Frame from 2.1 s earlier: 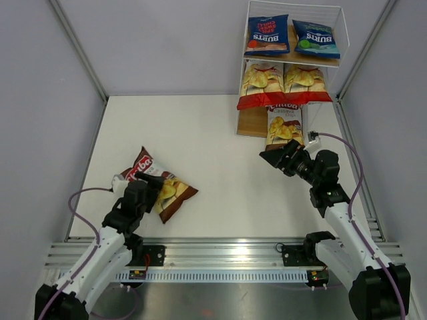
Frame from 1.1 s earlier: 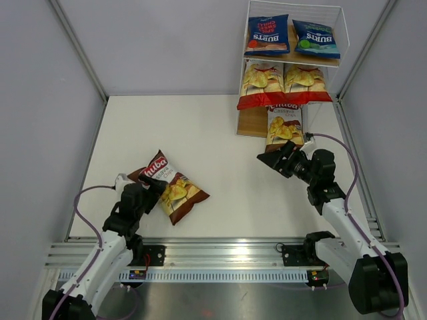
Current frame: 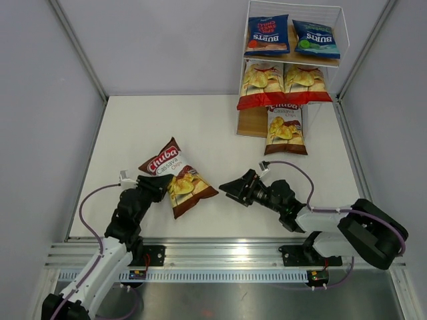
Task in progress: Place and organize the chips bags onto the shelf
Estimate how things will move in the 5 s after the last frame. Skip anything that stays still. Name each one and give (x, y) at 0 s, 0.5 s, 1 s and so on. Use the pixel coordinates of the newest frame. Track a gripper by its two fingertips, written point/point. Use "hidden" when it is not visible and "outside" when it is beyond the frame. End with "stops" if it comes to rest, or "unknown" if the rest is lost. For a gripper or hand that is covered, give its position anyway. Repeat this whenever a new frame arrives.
brown Chuba cassava chips bag: (178, 178) (192, 177) (211, 170) (245, 157) (261, 150) (260, 133) (260, 123) (255, 123) (259, 123) stops
robot's left gripper: (170, 178)/(171, 175) (188, 177)/(189, 174) (188, 174)/(191, 162) (171, 173)/(184, 162) (172, 179)/(190, 173) (170, 181)/(189, 178) (170, 183)/(189, 182) (170, 186)/(189, 185) (171, 188)/(190, 188) stops
robot's right gripper: (220, 186)/(227, 193) (210, 192)/(215, 196) (219, 188)/(220, 188) (252, 172)/(255, 173) (262, 166)/(265, 167) (260, 148)/(263, 149) (261, 132)/(263, 134) (260, 136)/(261, 138) (265, 137)/(266, 139) stops

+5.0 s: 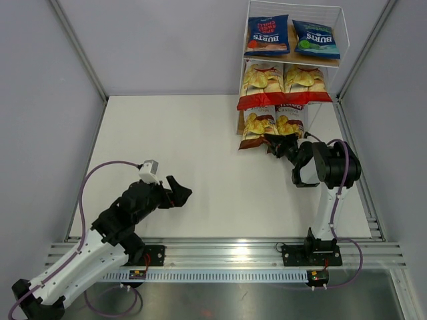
brown Chuba cassava chips bag: (260, 121) (258, 123) (256, 124) (255, 124) (255, 123) (255, 123) (256, 124) (256, 127) stops
robot's left gripper: (172, 191)/(191, 190) (172, 191)/(190, 190) (172, 191)/(190, 190) (169, 193)/(187, 192) (169, 194)/(187, 193) (169, 195)/(187, 194) (168, 194)/(187, 192) (161, 191)/(181, 186) (160, 189)/(179, 184) (161, 189)/(181, 185) (155, 179)/(175, 173)
robot's right gripper: (265, 135)/(265, 137) (265, 135)/(265, 142) (265, 135)/(265, 145) (261, 140)/(261, 143) (262, 138)/(262, 141) (265, 131)/(264, 145) (270, 144)/(271, 151) (274, 149)/(275, 154) (271, 145)/(272, 147) (269, 144)/(270, 147) (274, 128)/(282, 137)

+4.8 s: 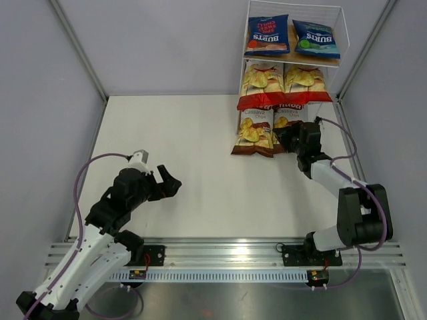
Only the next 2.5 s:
robot's left gripper: (160, 186)/(180, 182) (134, 163)/(156, 155) (117, 171)/(142, 167) (114, 172)/(140, 169) (108, 173)/(135, 168) (112, 170)/(138, 168)
robot's right gripper: (274, 130)/(277, 135) (281, 140)/(299, 148) (296, 157)/(319, 161) (297, 166)/(319, 170) stops

